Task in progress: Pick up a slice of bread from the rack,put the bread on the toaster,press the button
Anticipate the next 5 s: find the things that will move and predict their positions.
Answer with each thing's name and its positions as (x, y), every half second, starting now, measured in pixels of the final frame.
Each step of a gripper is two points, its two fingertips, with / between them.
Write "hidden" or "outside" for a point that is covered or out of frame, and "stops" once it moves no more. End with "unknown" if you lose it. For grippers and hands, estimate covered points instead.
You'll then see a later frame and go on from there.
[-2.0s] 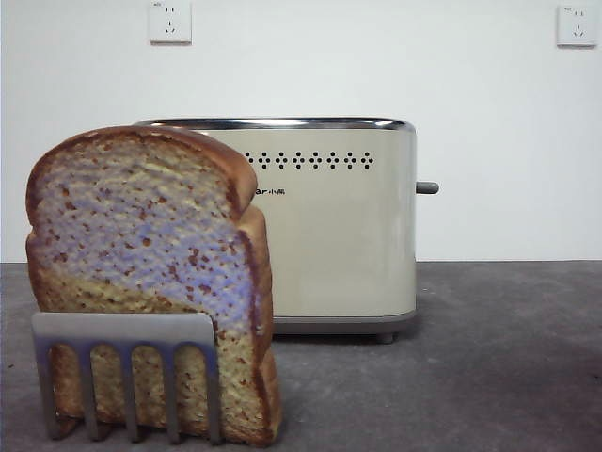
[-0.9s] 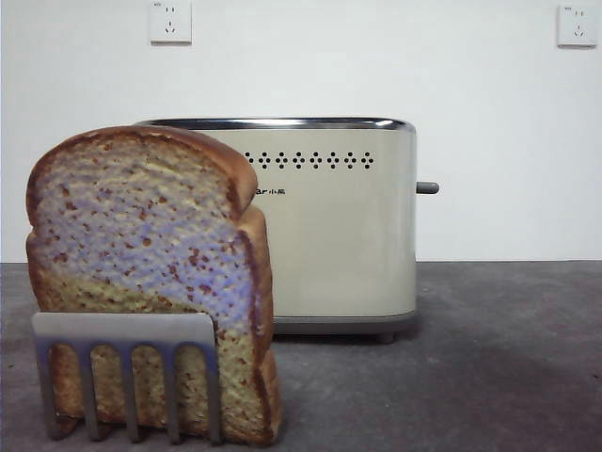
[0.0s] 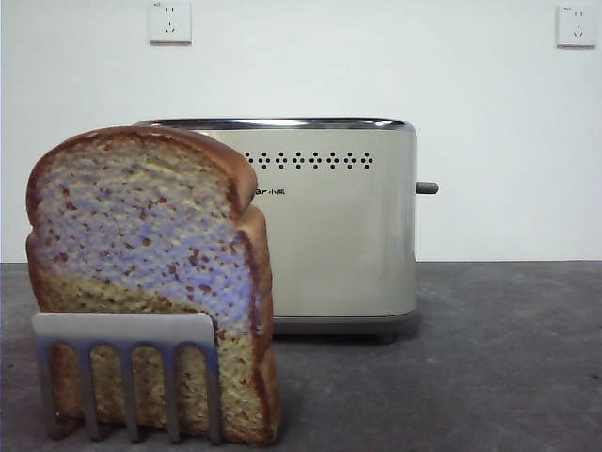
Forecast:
slice of bread: (151, 283) (151, 283) (151, 283) (151, 283) (151, 283) (151, 283) (152, 284) (154, 286) (152, 280) (164, 237) (203, 141)
left gripper: outside outside (122, 4)/(131, 4) (117, 19)/(132, 24) (94, 40)/(133, 58) (84, 101)/(148, 124) (97, 160)/(151, 170) (131, 170)/(151, 174) (137, 165)/(147, 167) (148, 117)/(157, 120) (181, 41)/(188, 46)

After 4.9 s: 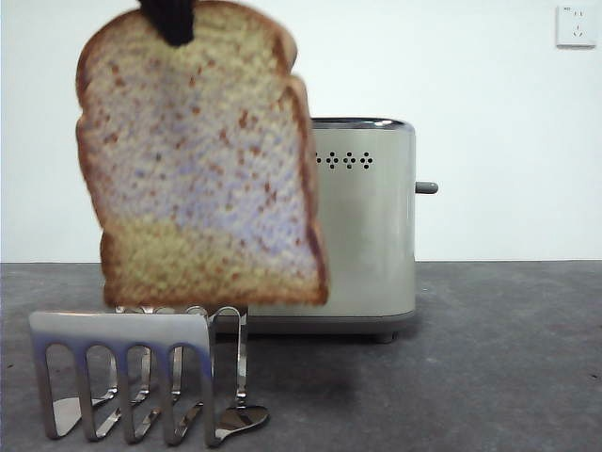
slice of bread: (198, 159) (213, 98) (212, 71) (245, 26) (230, 17) (249, 14) (256, 27) (257, 55) (262, 83) (272, 134) (268, 143)
left gripper: (181, 41)/(188, 46) outside outside outside outside outside outside (251, 3)/(255, 5) (261, 23)/(264, 25) (271, 80)/(274, 81) (265, 93)/(268, 94)

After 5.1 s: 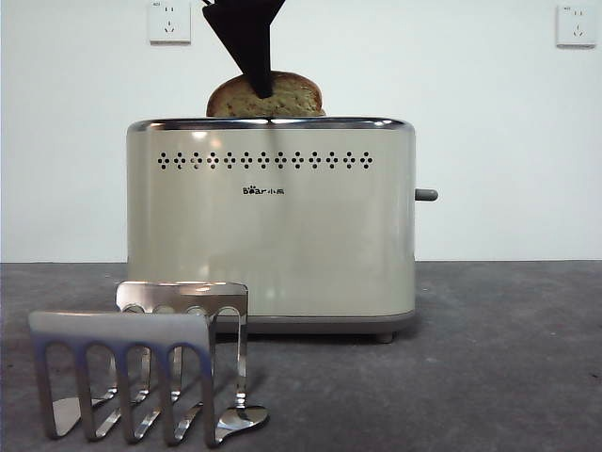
slice of bread: (267, 144) (268, 143) (268, 142) (268, 142) (268, 142) (268, 142) (268, 142) (269, 180) (269, 188) stops
grey toaster lever: (427, 195) (427, 195) (427, 195) (427, 195) (427, 195) (427, 195) (427, 195) (427, 233) (427, 247) stops
right gripper: outside outside outside (435, 43)/(436, 48) (424, 96)/(426, 101) (423, 145)/(425, 150) (422, 177)/(424, 182) (421, 220)/(424, 224) (422, 234)/(425, 238) stops

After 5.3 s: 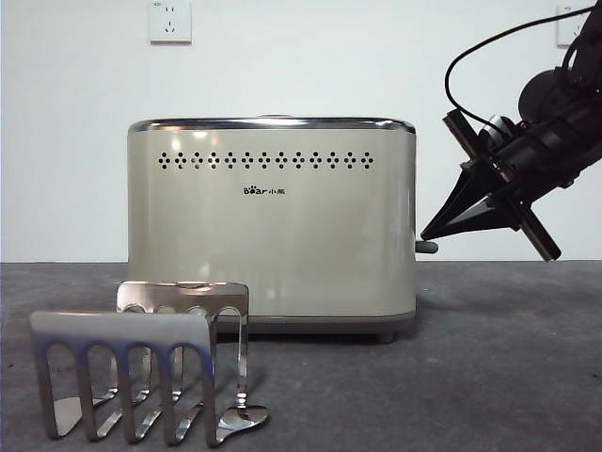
slice of bread: (269, 190) (268, 138) stops
grey toaster lever: (427, 247) (427, 192) stops
right gripper: (420, 234)/(423, 239) (444, 121)/(447, 125) outside outside outside outside outside outside outside outside outside

